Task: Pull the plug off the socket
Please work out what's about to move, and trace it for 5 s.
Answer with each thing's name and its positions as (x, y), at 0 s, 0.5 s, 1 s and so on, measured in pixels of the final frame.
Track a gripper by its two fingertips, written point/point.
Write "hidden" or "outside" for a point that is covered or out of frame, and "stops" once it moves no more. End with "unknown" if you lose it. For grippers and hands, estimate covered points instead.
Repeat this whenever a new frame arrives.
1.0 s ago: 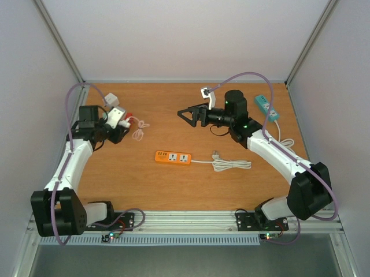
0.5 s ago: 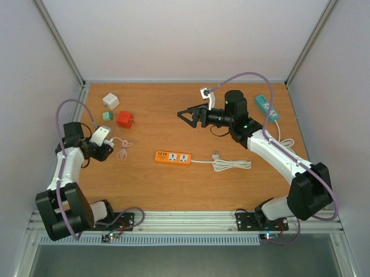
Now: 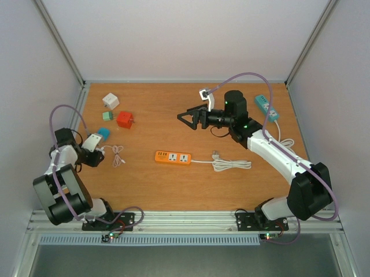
white charger plug with cable: (99, 152) (99, 157) stops
orange power strip: (173, 158) (173, 158) (173, 158) (173, 158) (173, 158) (173, 156) (178, 149) (206, 131) (232, 114) (239, 114) (239, 114)
robot's left gripper: (95, 154)/(103, 158) (96, 159)/(104, 163) (92, 158)/(107, 165) (85, 139)/(103, 149) (96, 135)/(114, 144) (99, 136)/(117, 145) (101, 137)/(118, 145) (101, 137)/(118, 145) (101, 136)/(118, 143) (100, 130)/(117, 135) (90, 109)/(109, 113)
robot's right gripper: (178, 121)/(186, 106) (179, 126)/(185, 110) (180, 133)/(185, 116) (184, 146)/(189, 128) (183, 165)/(185, 145) (182, 165)/(183, 151) (187, 154)/(189, 143) (209, 134)/(215, 126) (231, 123)/(238, 117) (237, 124)/(250, 117) (235, 102)/(250, 94)

